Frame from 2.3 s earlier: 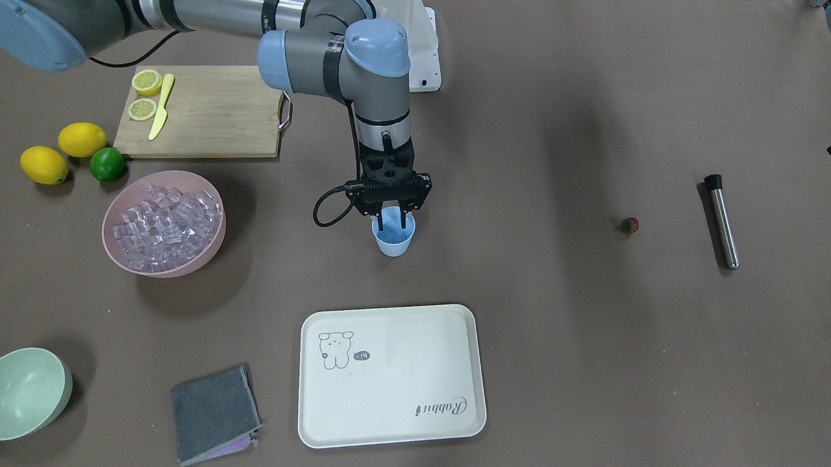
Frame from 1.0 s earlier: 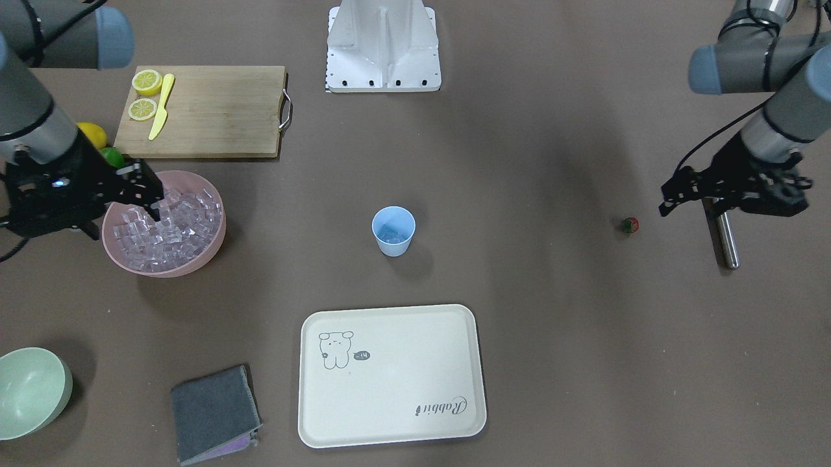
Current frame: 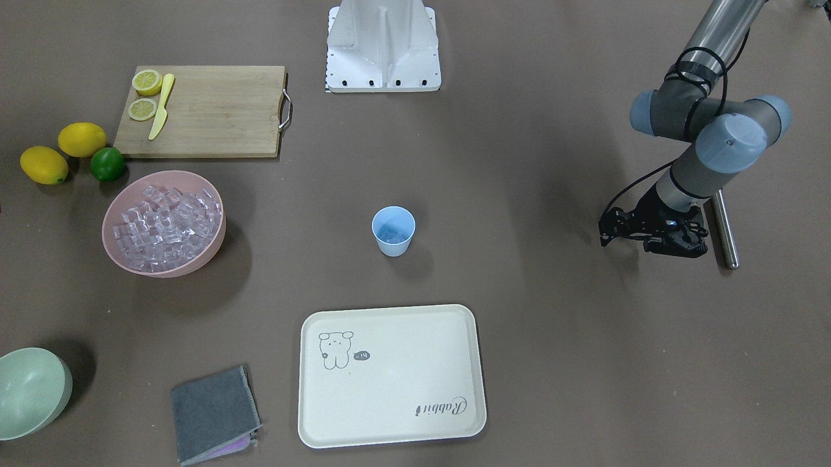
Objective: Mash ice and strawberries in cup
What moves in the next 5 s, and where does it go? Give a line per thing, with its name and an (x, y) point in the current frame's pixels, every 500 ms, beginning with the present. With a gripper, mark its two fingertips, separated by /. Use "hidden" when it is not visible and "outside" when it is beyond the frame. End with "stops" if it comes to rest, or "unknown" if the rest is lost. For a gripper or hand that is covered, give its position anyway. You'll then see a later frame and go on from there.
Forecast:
red strawberry: hidden hidden hidden (623, 224) (557, 220) hidden hidden hidden hidden hidden hidden
robot's left gripper: (643, 248)/(603, 243) (647, 233)/(612, 228) (635, 232)/(618, 230) (625, 231)/(610, 228) (565, 228)/(548, 225) (480, 217)/(462, 214) (426, 211)/(408, 209) (413, 212)/(396, 211) (411, 219)/(393, 218) (409, 223)/(391, 222) (409, 226)/(384, 225)

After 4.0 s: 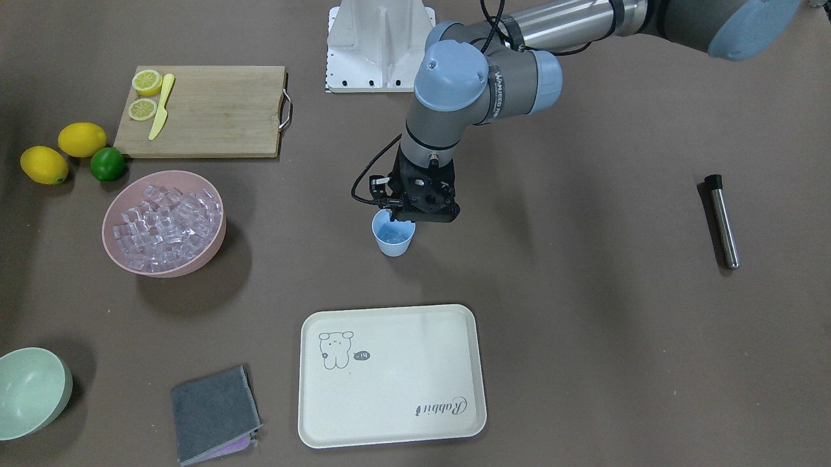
robot's left gripper: (411, 219)/(393, 218) (409, 223)/(391, 222) (408, 226)/(384, 225) (432, 226)/(384, 223) (522, 244)/(475, 242) (655, 264)/(608, 267) (762, 276)/(712, 279) (794, 278)/(747, 279) (785, 265)/(742, 265) (772, 261)/(730, 259) (761, 256)/(720, 253)

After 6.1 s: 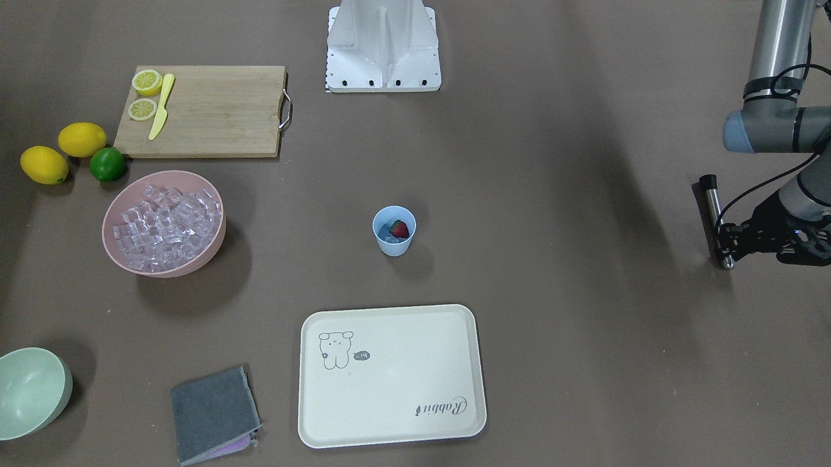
steel muddler with black tip: (717, 221) (715, 220) (714, 220) (712, 221) (707, 227) (698, 247) (679, 265) (623, 265) (540, 241) (451, 214) (400, 206)
robot's left gripper: (730, 258)/(718, 257) (729, 258)/(715, 257) (729, 257)/(714, 256) (724, 255)/(712, 253) (719, 262)/(706, 260) (721, 295)/(706, 290) (702, 308)/(686, 302) (645, 309)/(629, 301) (508, 285)/(491, 273) (427, 225)/(412, 206) (405, 211)/(392, 193)

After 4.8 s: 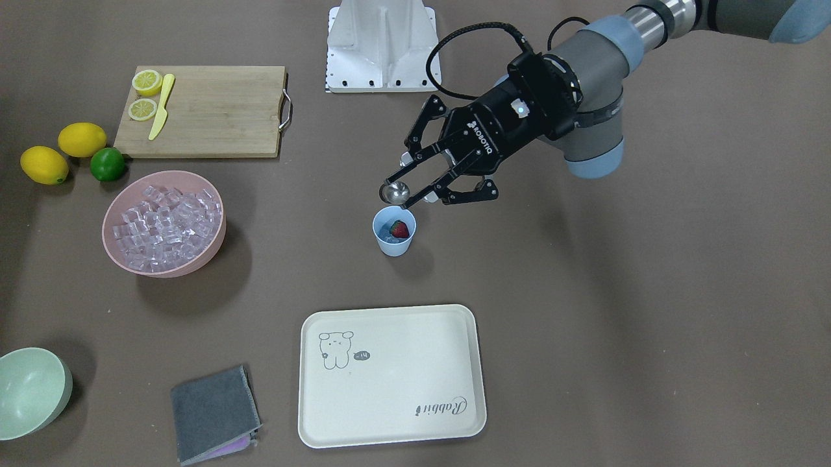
steel muddler with black tip: (395, 196) (400, 213) (396, 216) (392, 221) (390, 221) (389, 218) (387, 216) (386, 214) (384, 211) (380, 204) (377, 198)
robot's left gripper: (402, 205)/(389, 186) (415, 221)/(402, 204) (401, 218)/(389, 203) (393, 229)/(381, 215) (393, 229)/(381, 215) (389, 224)/(378, 211) (386, 226)/(374, 211) (389, 225)/(377, 211) (382, 211)/(370, 196) (379, 202)/(368, 186) (372, 195)/(361, 180)

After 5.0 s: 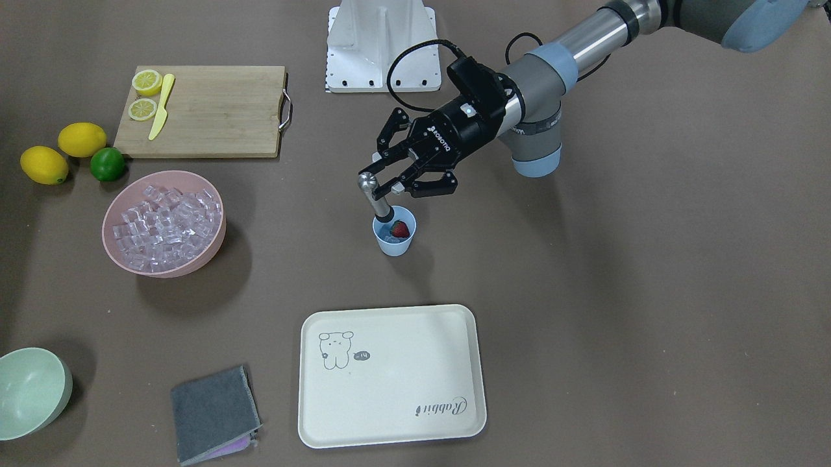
steel muddler with black tip: (377, 197) (382, 204) (386, 209) (386, 211) (385, 213) (384, 215) (385, 219) (390, 225) (467, 230) (600, 235) (724, 238)
robot's left gripper: (372, 195)/(361, 180) (375, 201)/(364, 186) (382, 210)/(371, 196) (381, 212)/(371, 198) (373, 210)/(362, 196) (372, 216)/(361, 201) (374, 213)/(363, 199) (377, 219)/(364, 204) (471, 274)/(457, 259) (681, 309)/(668, 301) (755, 278)/(744, 276)

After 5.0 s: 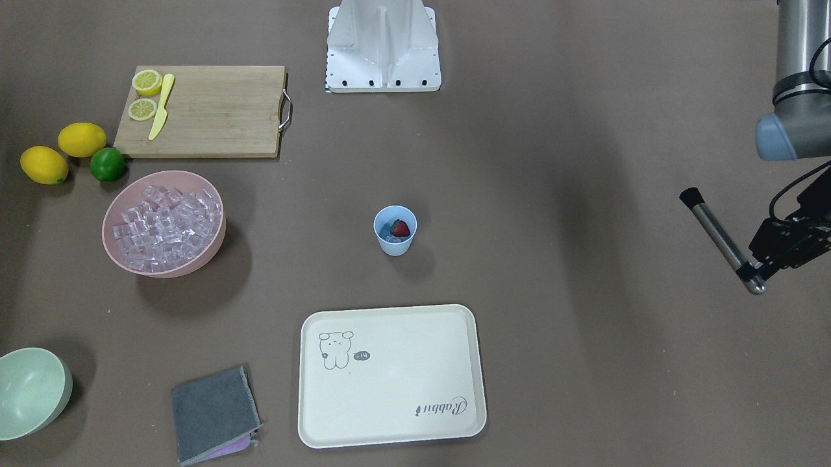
steel muddler with black tip: (722, 240) (749, 213) (768, 192) (764, 195) (760, 197) stops
robot's left gripper: (752, 282)/(741, 279) (777, 246)/(766, 243) (784, 227)/(773, 225) (786, 225)/(773, 223) (802, 224)/(765, 218) (808, 235)/(768, 227) (808, 258)/(762, 251) (823, 234)/(774, 228) outside outside outside

